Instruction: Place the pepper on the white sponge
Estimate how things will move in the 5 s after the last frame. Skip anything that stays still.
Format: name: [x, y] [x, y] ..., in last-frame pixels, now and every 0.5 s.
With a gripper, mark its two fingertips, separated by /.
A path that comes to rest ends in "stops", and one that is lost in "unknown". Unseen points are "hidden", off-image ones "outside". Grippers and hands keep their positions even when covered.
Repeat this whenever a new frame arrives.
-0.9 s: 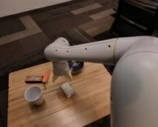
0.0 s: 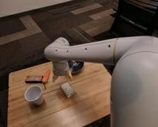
robot's right gripper: [56, 83]/[71, 82] [56, 83]/[71, 82] [56, 83]/[71, 82] [56, 83]/[71, 82] [56, 83]/[71, 82] [56, 83]/[71, 81] [53, 81]/[68, 78] [48, 79]/[61, 74] [45, 75]/[58, 71] [41, 75]/[54, 73] [40, 75]/[54, 74]

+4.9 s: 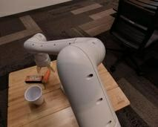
orange pepper: [46, 77] [46, 77] [46, 77] [45, 77] [45, 75] [55, 78] [61, 83] [68, 87] [71, 89] [68, 87] [68, 88]
robot's right gripper: [40, 75]/[54, 74] [39, 75]/[52, 74] [41, 76]/[54, 76] [42, 76]/[50, 76] [44, 73]/[45, 73] [54, 76]/[55, 76] [64, 84]/[65, 83] [65, 84]/[66, 84] [67, 86]/[68, 85] [63, 85]/[64, 84] [65, 86]/[66, 86]

